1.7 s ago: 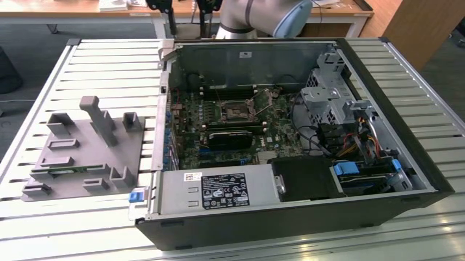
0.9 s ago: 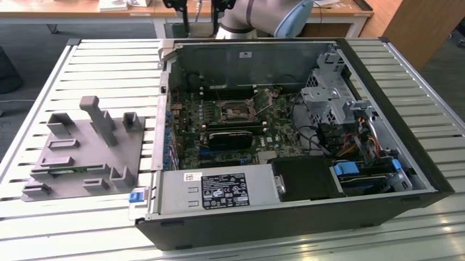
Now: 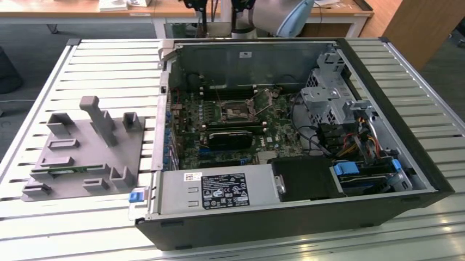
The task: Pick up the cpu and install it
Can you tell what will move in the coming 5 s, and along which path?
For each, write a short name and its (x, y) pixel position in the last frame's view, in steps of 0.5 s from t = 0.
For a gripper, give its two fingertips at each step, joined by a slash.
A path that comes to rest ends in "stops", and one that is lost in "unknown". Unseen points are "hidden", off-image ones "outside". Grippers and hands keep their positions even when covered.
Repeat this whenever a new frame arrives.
silver CPU chip: (219, 30) (231, 30) (241, 31) (245, 31) (249, 31) (253, 32) (255, 32) stops
gripper: (232, 37)/(208, 37) (244, 37)/(220, 37) (255, 37)/(231, 37) (262, 37)/(239, 37) (265, 37)/(242, 37) (266, 38)/(243, 37) (266, 39)/(243, 38) (267, 40)/(244, 38) stops

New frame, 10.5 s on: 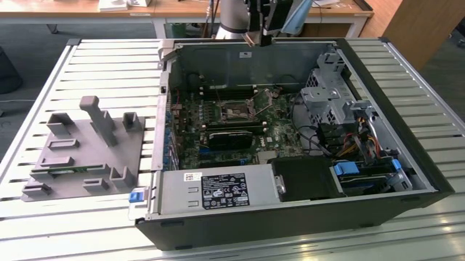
silver CPU chip: (257, 38) (256, 38) (254, 39) (253, 39) (252, 40) (252, 42) (251, 44) (251, 45) (251, 47) (251, 49) (250, 51)
gripper: (263, 51)/(254, 39) (262, 52)/(255, 39) (260, 52)/(253, 39) (256, 52)/(250, 39) (256, 53)/(250, 40) (256, 55)/(250, 42) (255, 57)/(249, 44) (255, 58)/(249, 45) (255, 59)/(249, 46) (254, 61)/(249, 48) (254, 63)/(248, 50)

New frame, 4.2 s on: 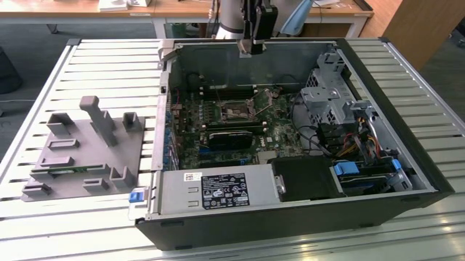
silver CPU chip: (251, 47) (250, 50) (250, 52) (250, 54) (249, 57) (248, 60) (247, 64) (246, 67) stops
gripper: (255, 60)/(249, 47) (254, 62)/(248, 49) (254, 64)/(248, 51) (253, 67)/(248, 54) (253, 70)/(247, 57) (252, 73)/(247, 60) (251, 76)/(246, 63) (249, 80)/(244, 66) stops

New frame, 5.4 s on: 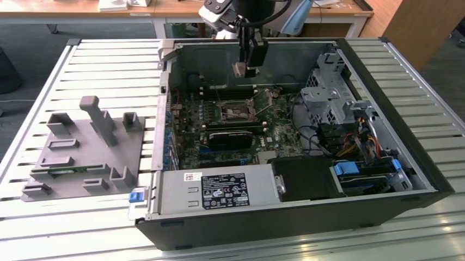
silver CPU chip: (246, 70) (245, 72) (245, 74) (245, 75) (244, 77) (244, 79) stops
gripper: (249, 82)/(244, 69) (248, 84)/(244, 71) (248, 86)/(244, 73) (248, 89)/(244, 75) (247, 90)/(243, 77) (247, 91)/(243, 77) stops

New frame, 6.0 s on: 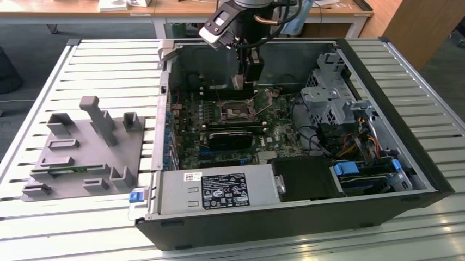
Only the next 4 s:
silver CPU chip: (244, 82) (244, 84) (244, 85) (244, 87) (243, 89) (243, 90) stops
gripper: (247, 94)/(243, 81) (247, 95)/(243, 82) (247, 97)/(243, 83) (246, 99)/(243, 86) (246, 101)/(242, 88) stops

